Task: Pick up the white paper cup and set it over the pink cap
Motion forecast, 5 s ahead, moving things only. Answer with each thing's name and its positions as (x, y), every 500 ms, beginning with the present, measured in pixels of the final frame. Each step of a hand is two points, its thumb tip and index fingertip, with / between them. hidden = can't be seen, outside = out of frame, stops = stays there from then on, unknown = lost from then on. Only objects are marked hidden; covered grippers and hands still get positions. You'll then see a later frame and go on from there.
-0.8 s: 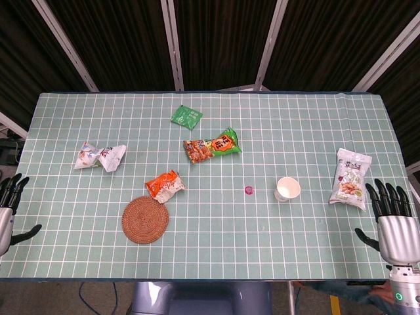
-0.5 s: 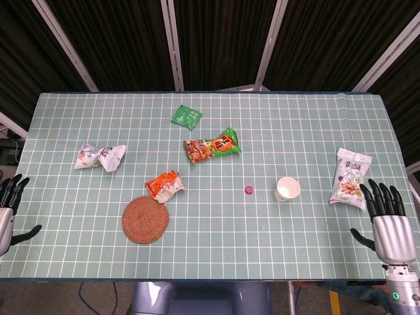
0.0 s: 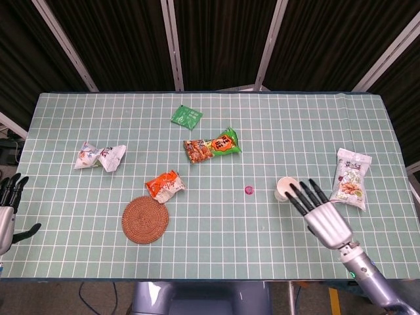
white paper cup: (287, 189) (287, 189) (287, 189) (295, 187) (300, 192) (289, 193) (276, 194) (273, 198) (277, 199) stops
left robot hand: (40, 224)/(28, 177) (35, 223)/(20, 176) (35, 223)/(19, 175) (34, 222)/(19, 175) (35, 223)/(19, 175) (35, 224)/(20, 176) (35, 224)/(20, 177) (35, 224)/(20, 176) (36, 224)/(21, 176) stops
right robot hand: (308, 227)/(286, 193) (277, 218)/(250, 201) (299, 206)/(261, 193) (316, 202)/(278, 186) (312, 204)/(297, 182) (296, 205)/(282, 180) (278, 204)/(264, 179) (273, 208)/(262, 182) (277, 209)/(258, 183) (282, 211)/(255, 186) (289, 212)/(253, 186)

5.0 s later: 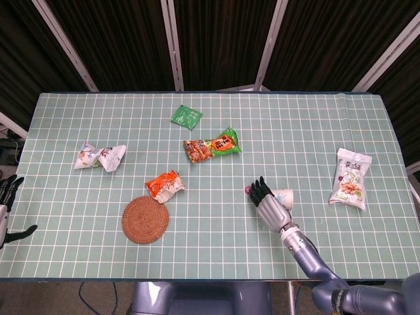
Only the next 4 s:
white paper cup: (280, 199) (279, 197) (277, 195) (265, 189) (242, 179) (237, 179) (241, 179) (246, 183) (248, 185)
right robot hand: (289, 212)/(253, 186) (287, 208)/(273, 187) (283, 204)/(283, 186) (266, 198)/(265, 177) (239, 188)/(234, 158) (233, 188)/(230, 159) (236, 190)/(235, 157) (240, 194)/(238, 156) (250, 195)/(249, 154)

